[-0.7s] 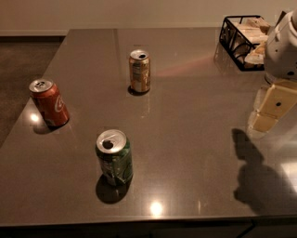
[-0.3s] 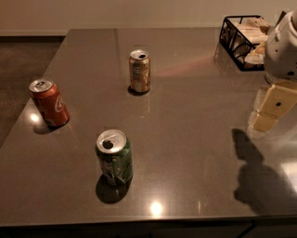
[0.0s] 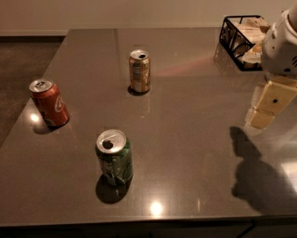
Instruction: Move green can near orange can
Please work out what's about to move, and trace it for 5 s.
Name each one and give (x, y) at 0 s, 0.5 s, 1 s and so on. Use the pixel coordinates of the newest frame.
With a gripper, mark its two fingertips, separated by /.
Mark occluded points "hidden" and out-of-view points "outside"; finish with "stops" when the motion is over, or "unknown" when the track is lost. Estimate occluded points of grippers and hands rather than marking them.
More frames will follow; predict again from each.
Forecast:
green can: (115, 158) (115, 158) (115, 158) (115, 158) (115, 158) (115, 158) (115, 158) (121, 144) (127, 130) (137, 112) (150, 93)
robot gripper: (251, 132)/(243, 59) (231, 144)/(218, 68) (204, 160)/(189, 78) (167, 175)/(159, 93) (140, 184)/(137, 102) (122, 187)/(122, 109) (110, 184)/(111, 116) (112, 161)/(115, 110) (115, 138)/(118, 103) (123, 112)/(126, 92) (136, 90)/(141, 76)

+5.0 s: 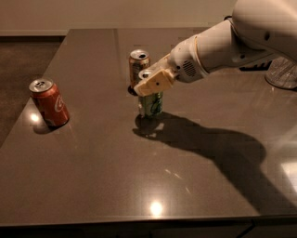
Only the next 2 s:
green can: (150, 93) (152, 82) (153, 80) (154, 80) (155, 81)
robot gripper: (136, 90)/(141, 76) (139, 78)/(143, 65) (139, 75)/(149, 59) (139, 78)/(156, 56) (138, 80)/(164, 52)

